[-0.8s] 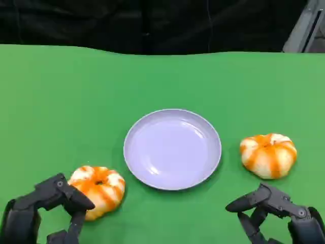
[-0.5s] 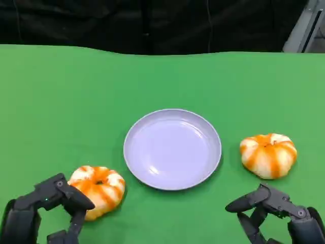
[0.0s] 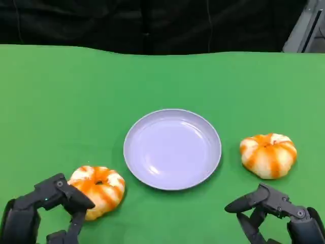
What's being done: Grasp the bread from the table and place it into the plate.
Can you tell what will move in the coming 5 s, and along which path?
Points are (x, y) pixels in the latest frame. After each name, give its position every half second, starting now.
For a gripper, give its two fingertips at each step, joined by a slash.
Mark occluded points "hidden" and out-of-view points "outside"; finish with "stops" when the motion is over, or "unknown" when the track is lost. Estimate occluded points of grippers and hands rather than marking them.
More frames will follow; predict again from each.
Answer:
orange-striped bread: (95, 193) (95, 193) (95, 193) (95, 193) (96, 190) (99, 185) (118, 167) (149, 134) (169, 136) (170, 156) (171, 164)
left gripper: (81, 211)/(94, 206) (105, 224)/(105, 171) (99, 235)/(101, 160) (106, 224)/(119, 163) (104, 215)/(117, 175) (105, 207)/(117, 183) (121, 191)/(135, 165) (150, 159)/(166, 133) (167, 161)/(187, 126) (155, 175)/(178, 123) (130, 193)/(151, 147)
right gripper: (238, 214)/(224, 209) (238, 214)/(224, 209) (231, 216)/(217, 211) (230, 214)/(215, 209) (227, 214)/(212, 209) (224, 214)/(210, 209) (220, 213)/(206, 208) (215, 215)/(201, 211) (214, 215)/(199, 212) (210, 216)/(194, 211) (213, 217)/(197, 212)

